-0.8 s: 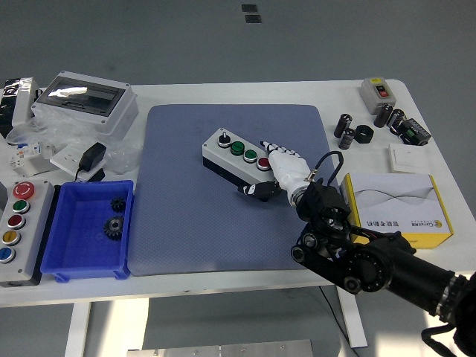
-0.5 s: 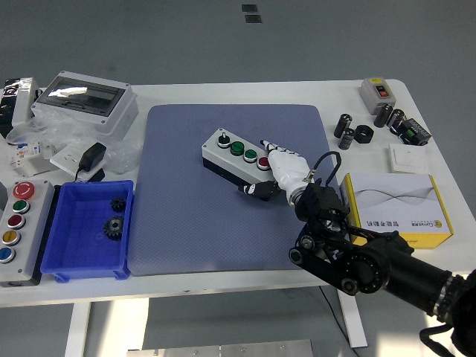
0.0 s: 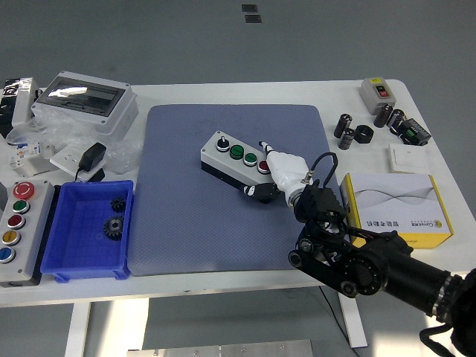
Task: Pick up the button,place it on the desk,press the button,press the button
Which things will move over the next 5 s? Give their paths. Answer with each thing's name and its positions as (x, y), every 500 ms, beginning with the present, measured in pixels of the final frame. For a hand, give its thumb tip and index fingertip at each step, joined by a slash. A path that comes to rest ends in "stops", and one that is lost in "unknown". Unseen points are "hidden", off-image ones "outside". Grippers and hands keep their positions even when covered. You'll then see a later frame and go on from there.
grey push-button box: (240, 165) (231, 170) (225, 186) (237, 203) (241, 204) (243, 202) (246, 201) stops
white and black robot hand: (244, 190)/(260, 143) (235, 195)/(248, 148) (233, 211)/(235, 163) (248, 225)/(242, 179) (251, 225)/(247, 180) (256, 222)/(249, 177) (258, 217)/(249, 175) (269, 200)/(257, 156) (279, 188)/(268, 145) (279, 195)/(270, 171) (273, 199)/(264, 186)

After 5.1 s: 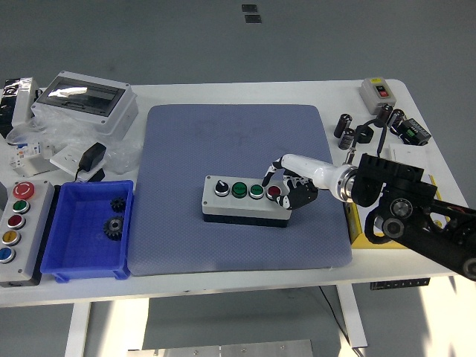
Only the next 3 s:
white and black robot hand: (272, 198)/(263, 185) (263, 200)/(256, 188) (269, 199)/(260, 187) (260, 196)/(247, 181) (306, 95)/(302, 74) (345, 96)/(376, 58) (361, 92)/(376, 66)

